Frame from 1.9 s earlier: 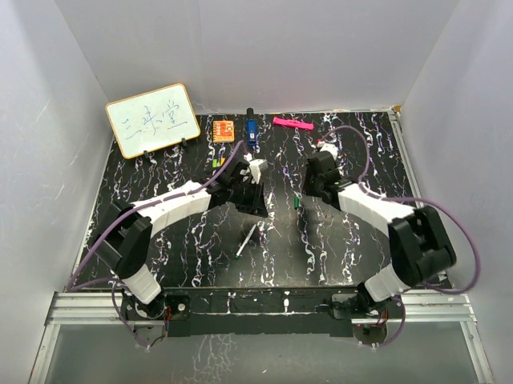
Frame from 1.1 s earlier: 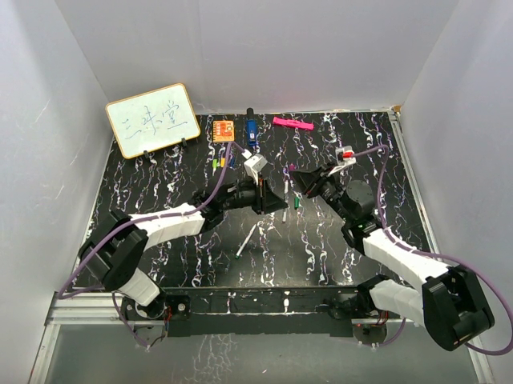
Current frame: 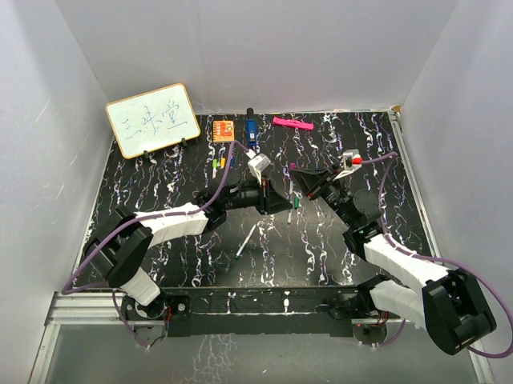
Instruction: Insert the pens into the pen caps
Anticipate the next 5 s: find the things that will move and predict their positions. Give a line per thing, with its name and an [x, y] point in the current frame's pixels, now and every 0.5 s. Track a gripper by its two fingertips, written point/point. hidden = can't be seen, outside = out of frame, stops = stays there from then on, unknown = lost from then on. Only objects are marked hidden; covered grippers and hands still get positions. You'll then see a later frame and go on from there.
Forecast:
white pen with purple tip: [290, 202] [290, 202] [290, 201] [291, 198] [288, 195] [285, 192] [280, 188] [278, 190] [280, 194] stops
purple pen cap: [293, 169] [293, 170] [292, 172] [291, 174] [291, 175] [283, 173] [280, 169] [278, 172] hidden hidden hidden
robot's left gripper: [292, 205]/[293, 206] [292, 205]/[293, 206] [292, 204]/[293, 205] [293, 198]/[294, 200] [288, 195]/[290, 197] [285, 192]/[287, 193] [280, 188]/[282, 189] [279, 189]/[281, 190] [283, 201]/[285, 202] [285, 200]/[286, 201] [282, 193]/[282, 194]
robot's right gripper: [292, 169]/[293, 168] [292, 170]/[294, 170] [292, 171]/[294, 170] [290, 175]/[292, 175] [290, 177]/[292, 176] [281, 175]/[283, 174] [279, 171]/[281, 170] [274, 156]/[293, 152] [286, 149]/[296, 147] [275, 164]/[286, 159] [274, 168]/[280, 165]

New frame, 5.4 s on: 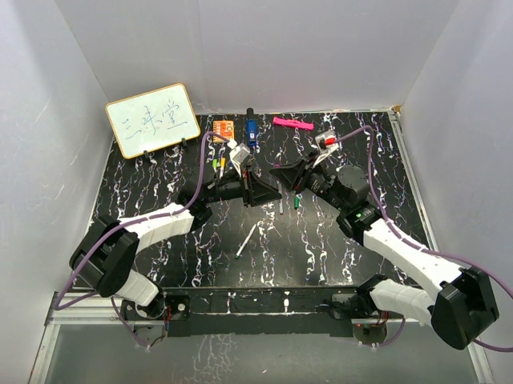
white pen with purple tip: [280, 191] [279, 190] [278, 188] [275, 182] [261, 185] [249, 176] [238, 173] [236, 173] [237, 174] hidden hidden
purple pen cap: [277, 170] [277, 169] [278, 168] [276, 162] [264, 167] [251, 158] hidden hidden hidden hidden hidden
robot's left gripper: [282, 194]/[282, 196] [281, 193]/[281, 194] [277, 187]/[278, 188] [276, 186]/[277, 187] [262, 191]/[264, 192] [247, 174]/[250, 174] [236, 172]/[238, 172] [235, 173]/[238, 173] [235, 173]/[240, 173] [232, 170]/[241, 170] [238, 189]/[247, 190]
robot's right gripper: [271, 168]/[274, 166] [270, 169]/[272, 168] [271, 166]/[273, 165] [272, 166]/[277, 164] [279, 152]/[298, 148] [287, 159]/[313, 160] [290, 166]/[317, 169] [290, 166]/[317, 169] [292, 166]/[319, 171] [305, 166]/[329, 176] [305, 173]/[328, 182]

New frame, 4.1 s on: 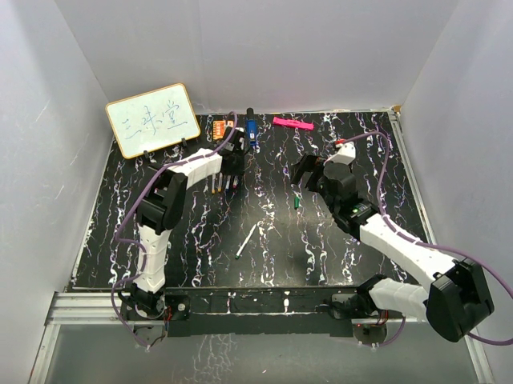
white pen with green tip: [246, 241] [246, 241] [246, 241] [246, 241] [246, 241] [246, 241] [244, 240] [242, 239] [241, 239] [244, 233] [249, 222]
robot's left gripper: [234, 173]/[240, 174] [232, 166]/[241, 166] [236, 201]/[245, 203] [233, 223]/[243, 227] [236, 234]/[246, 239] [239, 239]/[250, 245] [239, 239]/[248, 243] [240, 241]/[242, 242] [240, 241]/[242, 242] [243, 235]/[244, 236] [246, 227]/[248, 228]
robot's right gripper: [292, 166]/[318, 171] [308, 168]/[332, 179] [304, 175]/[327, 184] [304, 175]/[328, 185] [304, 177]/[329, 186] [305, 176]/[329, 186] [305, 176]/[330, 186] [305, 176]/[330, 186] [306, 178]/[329, 188] [304, 186]/[323, 192] [299, 191]/[312, 194]

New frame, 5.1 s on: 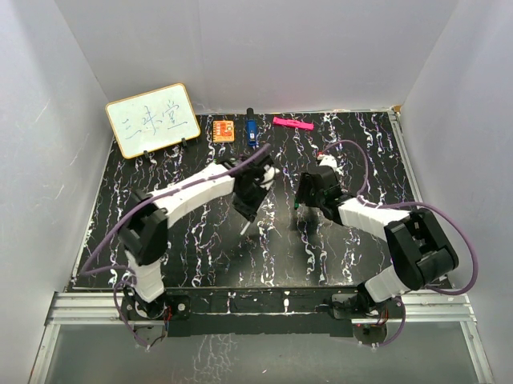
white pen with green tip: [251, 218] [251, 213] [250, 208] [249, 205] [249, 205] [259, 209] [276, 214] [287, 204] [293, 200] stops
green pen cap: [296, 202] hidden hidden hidden hidden hidden [297, 163] [297, 163] [294, 166] [294, 168] [292, 170]
robot's left gripper: [250, 219]/[252, 220] [244, 205]/[246, 206] [251, 206]/[252, 207] [250, 206]/[251, 207] [250, 205]/[252, 206] [251, 208]/[252, 209] [274, 214]/[276, 215] [289, 205]/[290, 206] [295, 202]/[296, 203] stops
robot's right gripper: [297, 195]/[310, 196] [288, 198]/[302, 198] [293, 200]/[304, 201] [291, 203]/[298, 203] [291, 198]/[293, 199] [293, 194]/[295, 195] [296, 163]/[298, 163] [297, 163]/[298, 163] [293, 167]/[295, 166] stops

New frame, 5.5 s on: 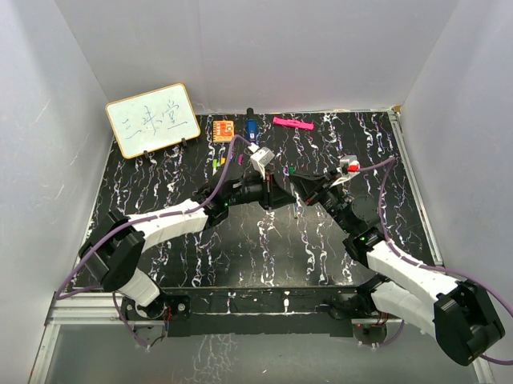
white pen with green tip: [293, 197] [289, 193] [284, 186] [271, 151] [260, 153] [250, 157] [249, 166] [247, 176] [245, 180] stops
green pen cap: [291, 172] [286, 172] [283, 164] [264, 130] [257, 134] [251, 141] [254, 147] hidden hidden hidden [249, 166]
robot's left gripper: [295, 198]/[296, 199] [290, 193]/[291, 194] [285, 184]/[285, 185] [273, 151]/[273, 151] [261, 151]/[262, 151] [249, 167]/[250, 167] [250, 169]/[252, 169] [246, 178]/[248, 178] [243, 180]/[248, 181] [239, 166]/[247, 166] [197, 156]/[227, 155]
robot's right gripper: [290, 174]/[292, 173] [286, 174]/[287, 173] [282, 168]/[283, 167] [276, 199]/[277, 198] [279, 195]/[293, 188] [287, 181]/[313, 181] [290, 178]/[317, 180] [290, 179]/[317, 181] [290, 179]/[317, 181] [291, 179]/[317, 181] [321, 167]/[346, 178]

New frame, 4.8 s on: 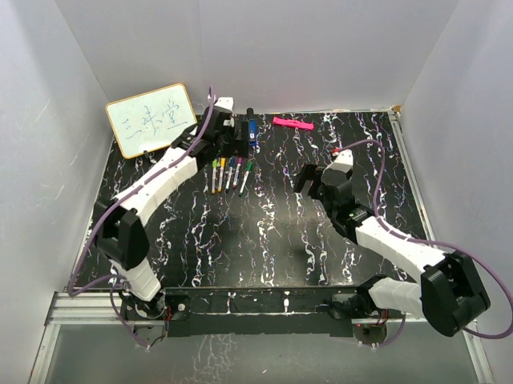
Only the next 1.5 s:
robot's left gripper: [217, 148]/[246, 149] [147, 167]/[175, 158] [126, 177]/[155, 166] [128, 177]/[156, 165]
robot's right gripper: [297, 176]/[324, 180] [360, 167]/[379, 187] stops

